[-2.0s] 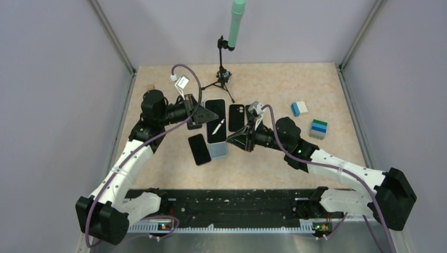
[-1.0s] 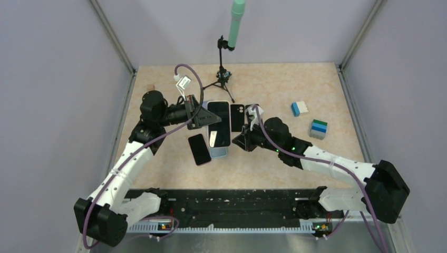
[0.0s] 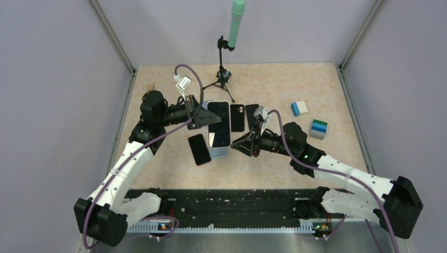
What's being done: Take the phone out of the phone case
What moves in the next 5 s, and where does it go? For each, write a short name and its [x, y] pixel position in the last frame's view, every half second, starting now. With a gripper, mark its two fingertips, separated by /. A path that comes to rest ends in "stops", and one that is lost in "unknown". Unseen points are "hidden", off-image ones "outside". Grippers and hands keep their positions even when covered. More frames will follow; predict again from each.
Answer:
black smartphone: [219, 124] [219, 124] [219, 123] [218, 119] [217, 117] [216, 116] [214, 114] [214, 113] [214, 112] stops
clear phone case: [219, 124] [219, 124] [219, 123] [218, 119] [217, 117] [216, 116] [214, 114] [214, 113] [214, 112] stops
robot's left gripper: [220, 118]/[221, 118] [220, 118]/[221, 118] [220, 117]/[221, 117] [219, 114]/[220, 114] [219, 111]/[219, 111] [218, 110]/[219, 110] [216, 106]/[216, 106] [215, 104]/[215, 104] stops
robot's right gripper: [231, 144]/[232, 142] [230, 145]/[232, 141] [230, 143]/[232, 139] [230, 138]/[232, 135] [229, 134]/[232, 132] [229, 134]/[234, 130] [223, 135]/[227, 131] [221, 135]/[225, 131] [224, 135]/[227, 129] [224, 133]/[226, 127] [224, 129]/[227, 127]

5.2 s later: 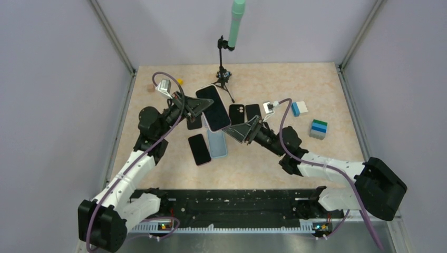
black smartphone: [213, 108] [215, 109] [216, 109] [217, 111] [217, 114] [218, 115] [218, 116] [218, 116] [218, 116] [220, 116] [225, 114]
clear phone case: [213, 108] [215, 109] [216, 109] [217, 111] [217, 114] [218, 115] [218, 116] [218, 116] [218, 116] [220, 116] [225, 114]
robot's left gripper: [213, 101]/[213, 100] [211, 94]/[211, 93] [211, 96]/[211, 95] [216, 105]/[216, 105] [216, 108]/[216, 107] [217, 109]/[218, 108] [218, 109]/[218, 108] [218, 109]/[218, 109] [218, 109]/[218, 108] [222, 110]/[223, 109] [226, 112]/[227, 111]
robot's right gripper: [224, 127]/[227, 126] [222, 118]/[226, 120] [223, 118]/[229, 119] [246, 120]/[253, 118] [240, 126]/[240, 125] [237, 127]/[238, 126] [235, 128]/[236, 128] [234, 130]/[234, 130] [229, 130]/[229, 129] [223, 128]/[223, 128] [222, 127]/[222, 127]

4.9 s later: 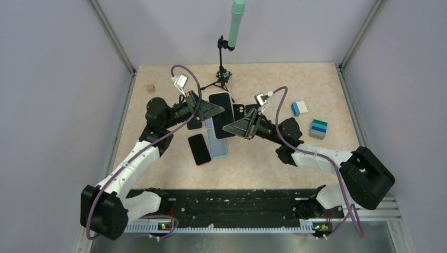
black smartphone: [222, 115] [236, 106] [240, 103] [239, 103] [236, 104] [236, 111] [250, 128] [263, 144] [261, 152] stops
clear phone case: [222, 115] [236, 106] [240, 103] [239, 103] [236, 104] [226, 103] [232, 125] [241, 149] [242, 154] stops
robot's left gripper: [224, 109]/[225, 109] [225, 114]/[226, 113] [227, 122]/[228, 122] [228, 122]/[229, 123] [230, 120]/[230, 120] [218, 114]/[218, 114] [231, 132]/[231, 132] [237, 158]/[237, 158] [237, 167]/[239, 166] [229, 164]/[243, 159] [208, 146]/[225, 139]
robot's right gripper: [222, 127]/[222, 127] [233, 119]/[232, 119] [239, 114]/[238, 114] [238, 114]/[238, 114] [234, 115]/[234, 115] [232, 123]/[232, 123] [250, 132]/[250, 132] [262, 151]/[263, 151] [261, 159]/[262, 160] [256, 157]/[264, 158] [271, 135]/[289, 138]

